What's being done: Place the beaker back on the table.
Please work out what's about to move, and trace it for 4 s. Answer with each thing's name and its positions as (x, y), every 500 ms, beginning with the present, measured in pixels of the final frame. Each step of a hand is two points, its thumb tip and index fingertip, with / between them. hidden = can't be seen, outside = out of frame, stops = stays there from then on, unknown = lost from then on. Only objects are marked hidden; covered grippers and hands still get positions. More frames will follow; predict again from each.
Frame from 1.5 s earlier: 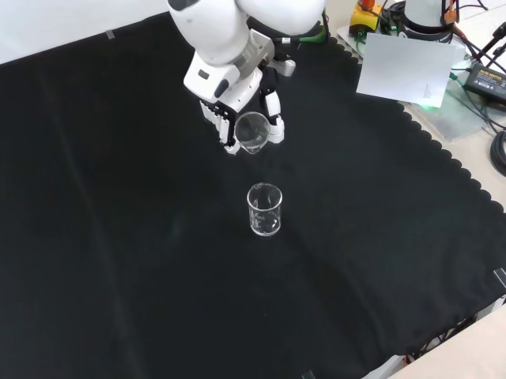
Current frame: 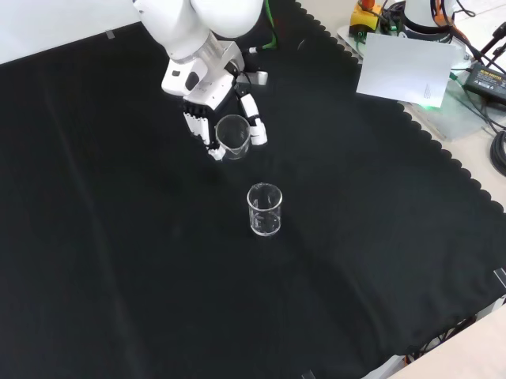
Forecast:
clear glass beaker: (233, 137) (232, 143) (231, 149) (233, 151) (234, 154) (233, 153) (225, 158) stops
white robot hand: (258, 141)/(221, 156) (256, 146)/(221, 161) (254, 151)/(220, 167) (256, 153)/(222, 168) (257, 156)/(224, 169) (256, 154)/(223, 168) (244, 156)/(210, 169) (244, 153)/(203, 167) (244, 142)/(198, 152)

